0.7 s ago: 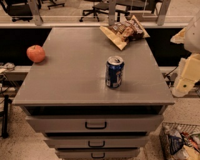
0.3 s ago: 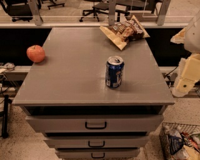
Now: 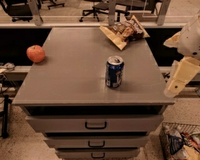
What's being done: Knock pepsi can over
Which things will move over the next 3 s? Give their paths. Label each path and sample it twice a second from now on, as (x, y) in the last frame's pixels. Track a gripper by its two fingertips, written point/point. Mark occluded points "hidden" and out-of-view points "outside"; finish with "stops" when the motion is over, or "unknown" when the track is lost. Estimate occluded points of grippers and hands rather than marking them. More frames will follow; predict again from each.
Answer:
blue pepsi can: (115, 72) (115, 72) (115, 72) (115, 72) (112, 70) (107, 66) (98, 60)
robot gripper: (168, 94)/(165, 44) (147, 95)/(146, 51) (130, 96)/(132, 55) (117, 93)/(121, 54) (106, 86)/(112, 50) (97, 77)/(104, 44) (84, 67)/(94, 37)

